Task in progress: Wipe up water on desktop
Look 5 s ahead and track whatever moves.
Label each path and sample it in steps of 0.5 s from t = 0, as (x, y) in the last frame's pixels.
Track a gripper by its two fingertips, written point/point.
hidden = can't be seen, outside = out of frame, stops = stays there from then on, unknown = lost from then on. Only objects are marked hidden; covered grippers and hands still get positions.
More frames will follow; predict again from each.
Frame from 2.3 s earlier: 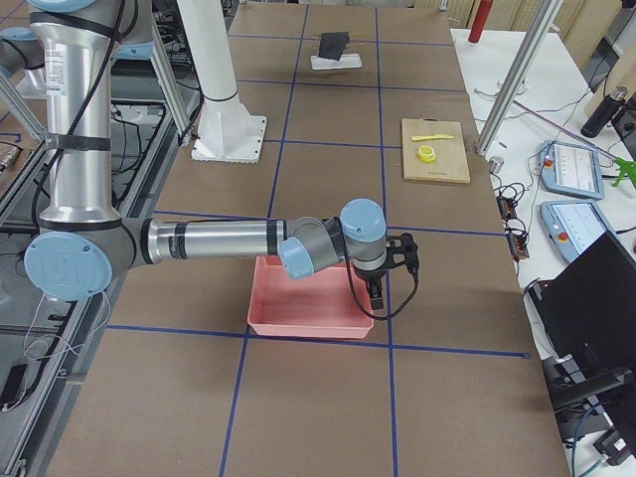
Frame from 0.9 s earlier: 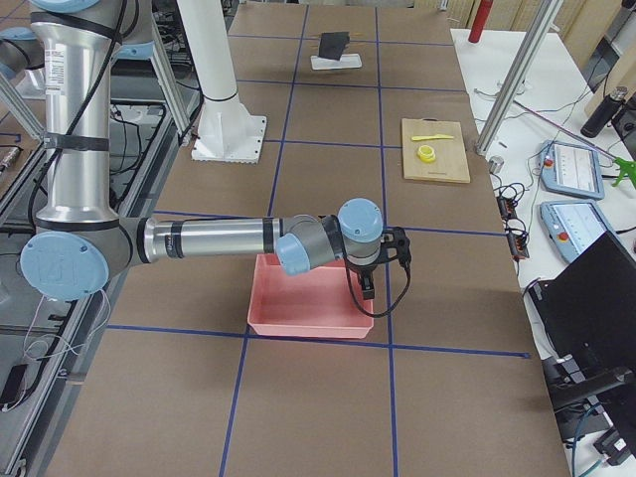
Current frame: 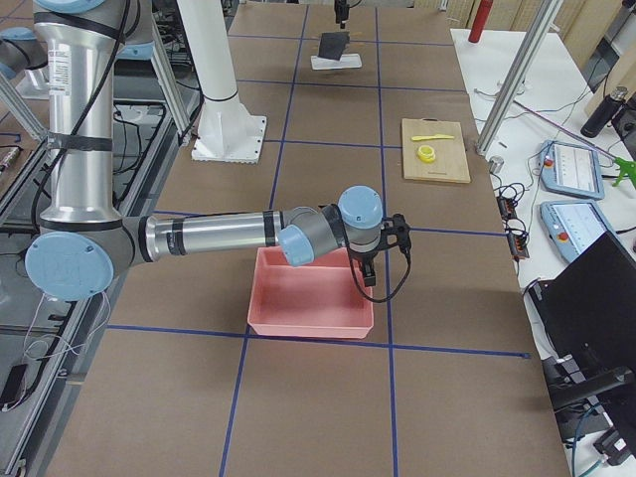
dark grey cloth: (333, 45) (333, 45) (333, 45) (334, 45) (334, 45) (334, 44) (337, 42) (350, 38) (363, 55) (368, 73) (361, 76)
robot's left gripper: (338, 25)/(342, 31) (334, 31)/(338, 37) (334, 32)/(337, 37) (333, 34)/(335, 39) (334, 37)/(335, 39) (334, 36)/(334, 37) (333, 34)/(333, 34) (349, 27)/(350, 27) (369, 49)/(369, 49) (370, 65)/(370, 65) (367, 69)/(367, 69)
robot's right gripper: (361, 248)/(368, 279) (360, 248)/(368, 279) (360, 244)/(368, 275) (361, 242)/(368, 273) (360, 243)/(368, 273) (360, 243)/(368, 274) (363, 238)/(369, 269) (376, 193)/(382, 222) (376, 130)/(382, 155) (352, 87)/(359, 110) (335, 72)/(345, 91)

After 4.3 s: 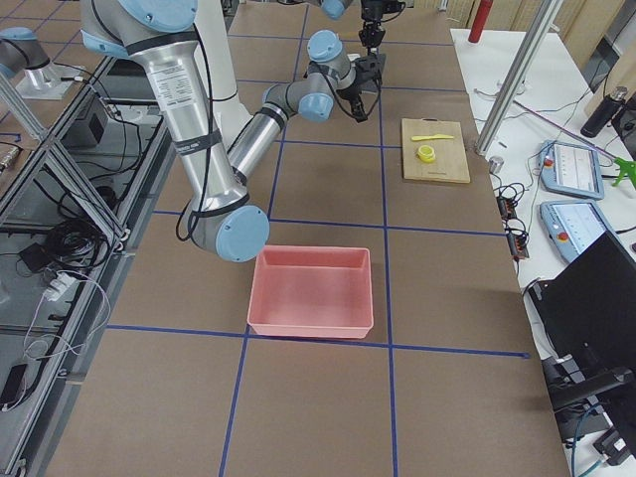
dark grey cloth: (371, 72) (363, 75) (356, 79) (348, 83) (340, 85) (339, 83) (336, 96) (333, 124) (329, 141) (322, 144) (315, 147)
robot's left gripper: (370, 62)/(371, 62) (368, 68)/(368, 68) (364, 69)/(364, 69) (351, 72)/(351, 72) (343, 74)/(344, 74) (342, 74)/(343, 74) (338, 69)/(345, 69) (358, 47)/(371, 44) (379, 42)/(389, 41) (386, 29)/(393, 32) (388, 24)/(396, 27)
robot's right gripper: (359, 97)/(365, 120) (340, 74)/(349, 94) (330, 72)/(341, 90) (329, 73)/(341, 89) (326, 70)/(337, 88) (327, 75)/(330, 82) (329, 78)/(329, 78) (327, 103)/(328, 103) (318, 157)/(319, 158) (312, 168)/(312, 169) (306, 136)/(306, 136)

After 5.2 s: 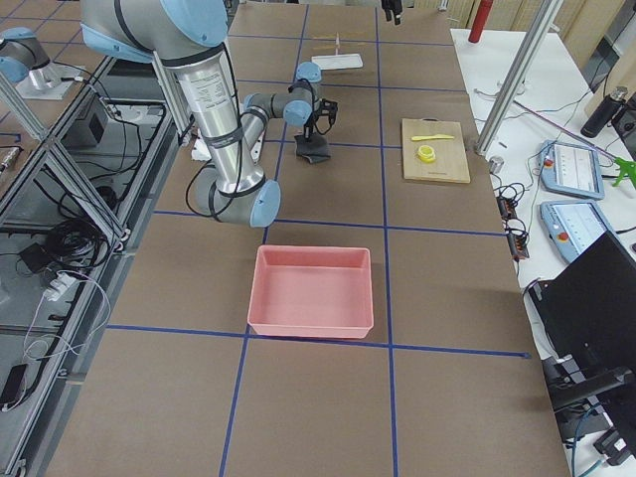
dark grey cloth: (312, 148) (313, 155) (314, 161) (316, 172) (320, 191) (325, 209) (320, 236) (306, 273) (295, 302) stops
robot's left gripper: (389, 23)/(397, 27) (391, 21)/(399, 25) (393, 18)/(400, 22) (393, 17)/(400, 22) (393, 17)/(400, 21) (394, 15)/(401, 19) (393, 15)/(400, 19) (393, 16)/(400, 19) (393, 16)/(399, 20) (385, 8)/(384, 16) outside/(372, 4)
robot's right gripper: (308, 142)/(308, 142) (312, 198)/(312, 198) (313, 189)/(313, 190) (313, 145)/(313, 146) (312, 176)/(312, 177) (320, 203)/(319, 204) (316, 234)/(316, 235) (296, 265)/(296, 266) (298, 262)/(298, 278) (333, 247)/(339, 275) (369, 242)/(375, 270)

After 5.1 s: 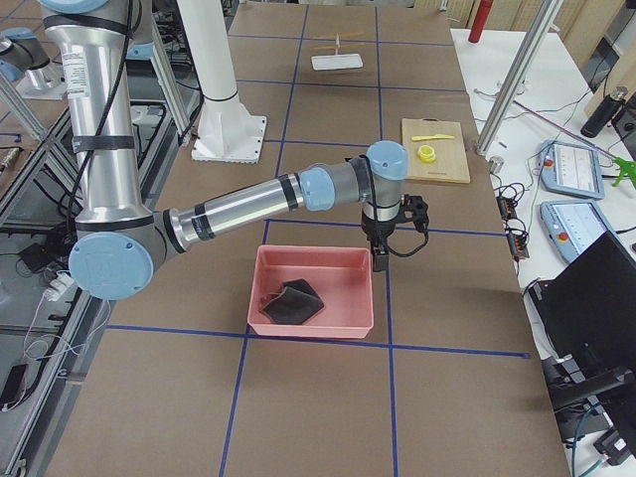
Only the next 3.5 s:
robot's left gripper: outside/(370, 2) outside/(361, 2) outside/(358, 4) outside/(359, 2) outside/(356, 2) outside/(348, 1) stops
robot's right gripper: (371, 241)/(377, 270) (375, 243)/(381, 272) (379, 243)/(384, 272) (379, 243)/(384, 271) (376, 238)/(381, 266) (370, 227)/(374, 256) (360, 230)/(363, 260) (355, 234)/(357, 263)

